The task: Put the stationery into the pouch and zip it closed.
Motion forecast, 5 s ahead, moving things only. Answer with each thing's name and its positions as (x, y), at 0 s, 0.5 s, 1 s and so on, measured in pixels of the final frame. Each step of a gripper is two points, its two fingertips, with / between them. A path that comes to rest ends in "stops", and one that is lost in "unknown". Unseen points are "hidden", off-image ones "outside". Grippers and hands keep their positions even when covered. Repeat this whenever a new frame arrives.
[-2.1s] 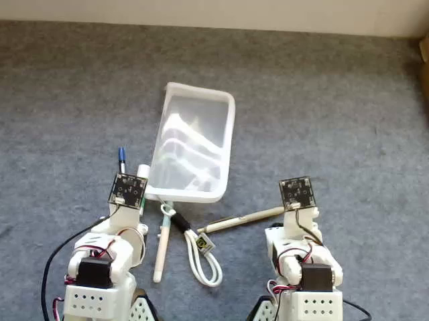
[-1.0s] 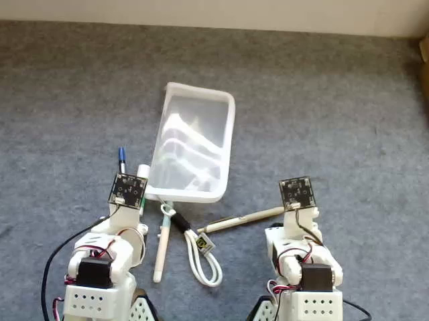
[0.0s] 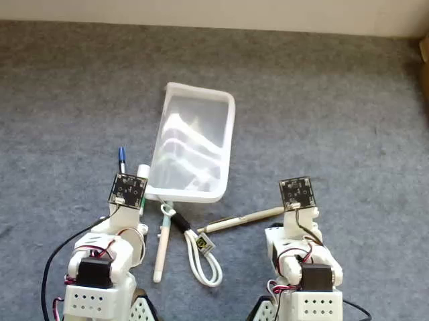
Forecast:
left gripper: (123, 223)/(129, 225) (123, 223)/(129, 225) (123, 223)/(129, 225) (116, 224)/(121, 224) (106, 224)/(112, 224) (97, 224)/(102, 223) (92, 225)/(98, 225) stops
right gripper: (279, 223)/(285, 221) (279, 223)/(285, 221) (279, 223)/(285, 221) (279, 223)/(285, 221) (279, 223)/(285, 221) (279, 223)/(285, 221) (279, 209)/(285, 207) (268, 192)/(274, 191) (240, 195)/(248, 191) (212, 205)/(224, 198) (185, 216)/(199, 204)

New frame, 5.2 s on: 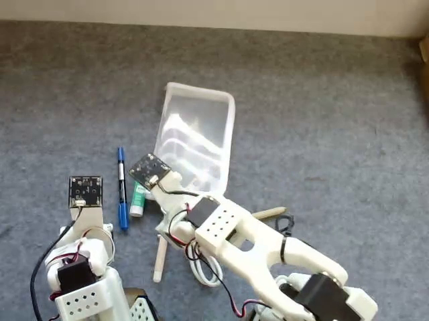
translucent zipper pouch: (192, 143) (192, 143) (192, 143) (197, 145) (199, 142) (201, 140) (206, 141) (206, 141) (205, 140) (204, 140) (197, 138)
left gripper: (91, 225)/(97, 225) (91, 225)/(97, 225) (91, 225)/(97, 225) (91, 225)/(97, 225) (95, 213)/(118, 212) (107, 195)/(148, 195) (118, 188)/(162, 191) (122, 187)/(165, 191) (123, 186)/(165, 190) (123, 185)/(165, 189) (131, 181)/(152, 183)
right gripper: (174, 220)/(190, 207) (175, 226)/(192, 213) (178, 225)/(188, 217) (169, 221)/(177, 214) (168, 206)/(175, 200) (174, 197)/(181, 192) (178, 197)/(186, 193) (179, 198)/(186, 193) stops

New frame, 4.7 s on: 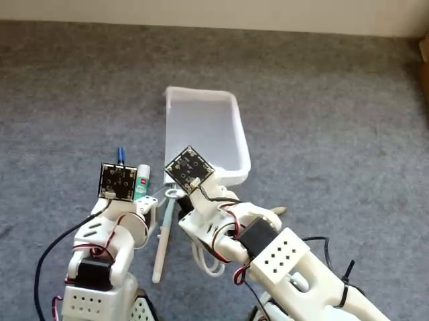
translucent zipper pouch: (205, 137) (192, 138) (182, 138) (180, 136) (188, 138) (188, 135) (192, 138) (189, 145) (186, 152) (175, 156) (155, 156)
left gripper: (126, 183)/(166, 187) (135, 180)/(142, 181) (130, 179)/(136, 179) (129, 178)/(135, 179) (125, 177)/(148, 179) (121, 173)/(154, 172) (141, 164)/(168, 176) (137, 167)/(156, 175) (133, 169)/(144, 174) (122, 168)/(128, 170) (100, 162)/(107, 163)
right gripper: (180, 199)/(188, 194) (182, 201)/(189, 197) (206, 190)/(213, 186) (237, 169)/(245, 167) (241, 176)/(249, 173) (232, 187)/(240, 184) (223, 199)/(231, 195) (225, 201)/(239, 193) (227, 202)/(247, 192) (227, 198)/(253, 186) (225, 190)/(254, 178)

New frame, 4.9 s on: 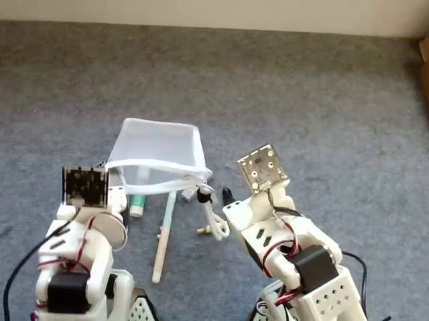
translucent zipper pouch: (158, 156) (145, 156) (124, 155) (110, 154) (110, 153) (110, 153) (110, 153) (110, 153) (121, 152) (142, 145) (161, 130)
small white eraser: (197, 185) (197, 185) (197, 185) (197, 185) (197, 185) (197, 185) (197, 185) (200, 185) (205, 184) (223, 172) (238, 159)
left gripper: (103, 162)/(110, 164) (89, 160)/(96, 161) (69, 164)/(75, 164) (57, 170)/(64, 169) (59, 173)/(66, 172) (61, 174)/(67, 173) (61, 175)/(68, 173) (61, 175)/(68, 173) (69, 169)/(76, 168) (91, 147)/(98, 147) (112, 125)/(119, 125)
right gripper: (225, 188)/(254, 176) (224, 197)/(252, 185) (224, 202)/(252, 192) (219, 192)/(248, 186) (198, 174)/(226, 173) (192, 173)/(216, 179) (194, 174)/(213, 182) (199, 173)/(213, 180) (203, 170)/(215, 175) (221, 156)/(233, 162) (236, 141)/(249, 147)

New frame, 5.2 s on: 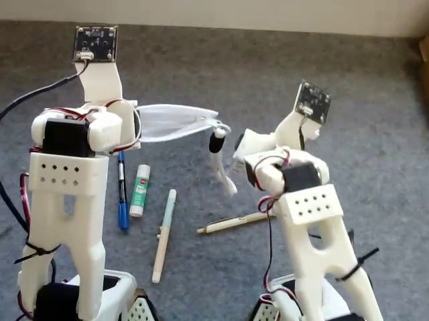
translucent zipper pouch: (168, 122) (168, 121) (168, 121) (168, 121) (169, 127) (171, 132) (172, 135) (172, 137) (172, 138) (163, 130) (155, 122)
small white eraser: (240, 155) (248, 132) (195, 120) (167, 95) (171, 108) (174, 121) (174, 131) (171, 138) (168, 144) (158, 133) (149, 122)
left gripper: (119, 118)/(126, 118) (119, 116)/(126, 116) (119, 116)/(126, 116) (119, 116)/(126, 116) (120, 117)/(127, 117) (122, 117)/(128, 117) (122, 118)/(129, 118) (122, 117)/(129, 117) (123, 117)/(129, 117) (114, 117)/(120, 117) (104, 118)/(111, 116)
right gripper: (239, 136)/(252, 142) (245, 118)/(260, 120) (185, 113)/(202, 108) (157, 89)/(175, 82) (161, 102)/(179, 96) (165, 116)/(182, 110) (168, 131)/(187, 122) (169, 148)/(192, 134) (170, 165)/(198, 146) (197, 175)/(227, 164) (224, 185)/(256, 182)

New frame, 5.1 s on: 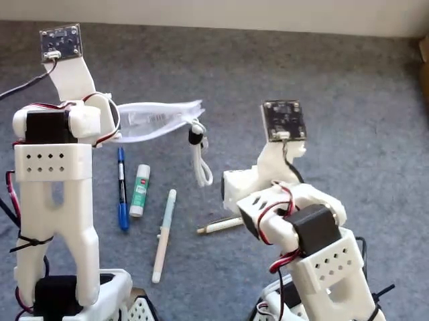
translucent zipper pouch: (153, 120) (153, 121) (153, 122) (153, 122) (153, 123) (154, 123) (157, 125) (160, 126) (163, 127) (166, 128) (169, 129)
small white eraser: (147, 120) (147, 120) (147, 120) (147, 121) (147, 121) (148, 121) (151, 122) (155, 122) (159, 123) (162, 124) (164, 125)
beige ballpoint pen: (242, 220) (242, 220) (242, 220) (242, 220) (242, 220) (243, 220) (245, 217) (248, 214) (243, 204) (226, 182) (210, 161)
left gripper: (103, 118)/(109, 116) (102, 119)/(109, 117) (102, 120)/(109, 118) (102, 120)/(108, 119) (101, 121)/(108, 120) (103, 122)/(110, 121) (107, 123)/(114, 121) (111, 123)/(118, 122) (115, 124)/(122, 123) (120, 124)/(127, 124) (125, 125)/(132, 125)
right gripper: (230, 187)/(261, 185) (239, 203)/(267, 206) (251, 205)/(275, 214) (258, 203)/(277, 217) (262, 207)/(273, 218) (263, 205)/(270, 214) (260, 196)/(267, 202) (256, 186)/(264, 190) (247, 174)/(256, 175) (228, 157)/(240, 155) (210, 140)/(225, 136)

